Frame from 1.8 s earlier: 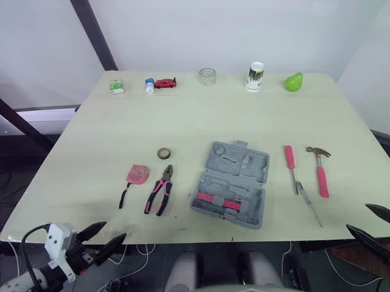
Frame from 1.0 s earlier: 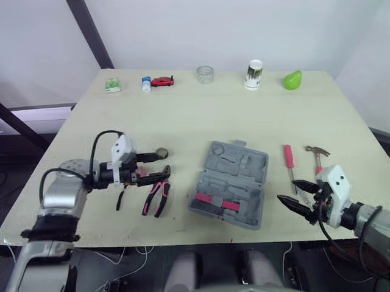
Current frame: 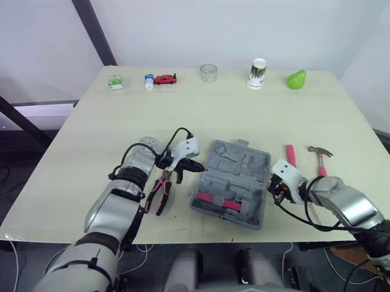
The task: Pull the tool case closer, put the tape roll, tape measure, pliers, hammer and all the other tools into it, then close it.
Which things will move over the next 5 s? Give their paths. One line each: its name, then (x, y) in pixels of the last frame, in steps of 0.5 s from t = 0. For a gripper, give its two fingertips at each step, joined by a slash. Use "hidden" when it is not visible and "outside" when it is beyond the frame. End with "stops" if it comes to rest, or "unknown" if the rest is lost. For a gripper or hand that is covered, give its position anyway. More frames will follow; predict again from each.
gray tool case: (232, 185) (232, 184) (227, 189) (227, 193) (227, 198) (228, 203) (229, 208) (229, 213) stops
left gripper: (204, 168)/(205, 170) (204, 170)/(206, 172) (196, 182)/(198, 184) (196, 188)/(197, 190) (195, 193)/(196, 195) (196, 198)/(197, 200) (196, 203)/(198, 204) (196, 206)/(198, 208) (196, 208)/(198, 210) (180, 195)/(182, 197) (157, 165)/(164, 171)
right gripper: (269, 187)/(267, 189) (263, 182)/(261, 184) (255, 181)/(253, 183) (255, 185)/(253, 187) (255, 190)/(253, 192) (257, 195)/(255, 197) (258, 201)/(257, 203) (259, 205)/(257, 207) (262, 208)/(260, 210) (287, 190)/(286, 192) (303, 162)/(294, 170)

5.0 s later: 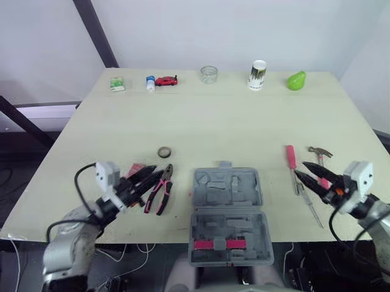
black tape roll: (165, 153) (165, 153) (165, 153) (165, 153) (165, 153) (165, 153) (165, 153) (167, 150) (184, 164) (198, 175) (202, 175)
left gripper: (157, 165)/(164, 171) (100, 211)/(121, 220) (118, 183)/(137, 192) (137, 155)/(154, 165) (151, 144)/(158, 154) (159, 145)/(161, 154) (164, 148)/(163, 155) (167, 148)/(167, 155) (186, 162)/(184, 171) (202, 173)/(199, 182) (207, 174)/(203, 181)
right gripper: (303, 162)/(294, 170) (377, 210)/(354, 228) (339, 178)/(321, 200) (302, 146)/(289, 173) (289, 145)/(278, 173) (288, 151)/(278, 179) (292, 156)/(281, 185) (297, 164)/(286, 194) (301, 176)/(291, 210) (304, 184)/(293, 221) (306, 187)/(293, 224)

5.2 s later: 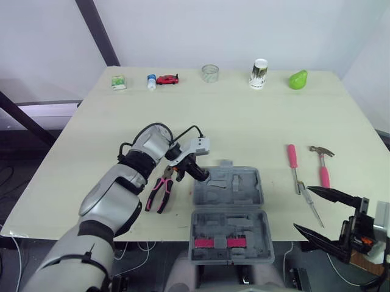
left gripper: (208, 173)/(204, 181) (208, 171)/(206, 180) (208, 169)/(208, 178) (209, 168)/(209, 176) (210, 168)/(211, 174) (211, 167)/(212, 172) (204, 174)/(205, 178) (170, 173)/(177, 177) (127, 207)/(146, 216) (126, 189)/(147, 199) (121, 182)/(140, 186)
right gripper: (307, 187)/(293, 224) (306, 186)/(292, 222) (306, 185)/(291, 221) (306, 185)/(291, 220) (306, 185)/(291, 220) (306, 186)/(291, 220) (303, 181)/(287, 212) (311, 173)/(289, 190) (354, 210)/(333, 224) (336, 193)/(318, 212) (272, 173)/(267, 210)

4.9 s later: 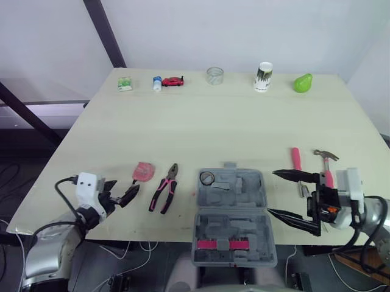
pink tape measure: (138, 174) (141, 173) (138, 193) (133, 206) (132, 208) (132, 208) (132, 208) (140, 198) (150, 186) (160, 174) (176, 170)
left gripper: (117, 181)/(140, 186) (136, 187)/(142, 189) (128, 214)/(131, 215) (116, 227)/(123, 228) (93, 212)/(103, 232) (115, 189)/(118, 215) (131, 189)/(129, 216) (140, 182)/(139, 209) (148, 172)/(149, 198) (157, 161)/(159, 187) (174, 158)/(175, 184)
right gripper: (272, 172)/(267, 209) (270, 175)/(265, 212) (266, 181)/(263, 221) (263, 184)/(262, 226) (259, 186)/(261, 229) (260, 187)/(263, 231) (264, 183)/(265, 227) (260, 177)/(257, 215) (254, 169)/(247, 201) (248, 162)/(237, 188) (238, 161)/(229, 179)

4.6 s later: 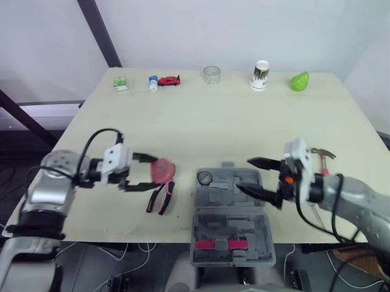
pink tape measure: (162, 172) (180, 170) (198, 168) (217, 169) (241, 182) (265, 195) (285, 205) stops
left gripper: (158, 159)/(161, 185) (178, 157)/(179, 184) (197, 155)/(197, 182) (211, 156)/(210, 185) (206, 169)/(204, 201) (202, 182)/(198, 217) (193, 192)/(189, 229) (169, 190)/(167, 225) (170, 195)/(168, 232) (172, 191)/(169, 228) (172, 194)/(169, 232)
right gripper: (247, 161)/(235, 185) (235, 161)/(227, 178) (224, 161)/(220, 170) (219, 164)/(218, 167) (241, 178)/(240, 180) (263, 191)/(262, 193) (283, 200)/(282, 206) (293, 192)/(292, 216) (286, 189)/(288, 218) (283, 191)/(288, 219) (280, 194)/(285, 219)

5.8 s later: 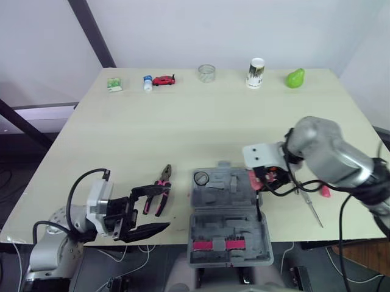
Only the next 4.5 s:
pink tape measure: (260, 179) (248, 183) (243, 179) stops
left gripper: (171, 188)/(171, 223) (170, 186)/(172, 219) (170, 184)/(173, 217) (171, 184)/(175, 217) (171, 183)/(174, 216) (171, 182)/(174, 214) (170, 183)/(173, 215) (170, 182)/(173, 213) (171, 180)/(176, 208) (160, 167)/(177, 180)
right gripper: (255, 170)/(258, 190) (244, 173)/(248, 193) (240, 170)/(242, 189) (239, 166)/(240, 184) (234, 166)/(232, 181) (237, 167)/(233, 181) (237, 168)/(234, 180) (241, 172)/(236, 181) (242, 174)/(238, 182) (260, 153)/(252, 159)

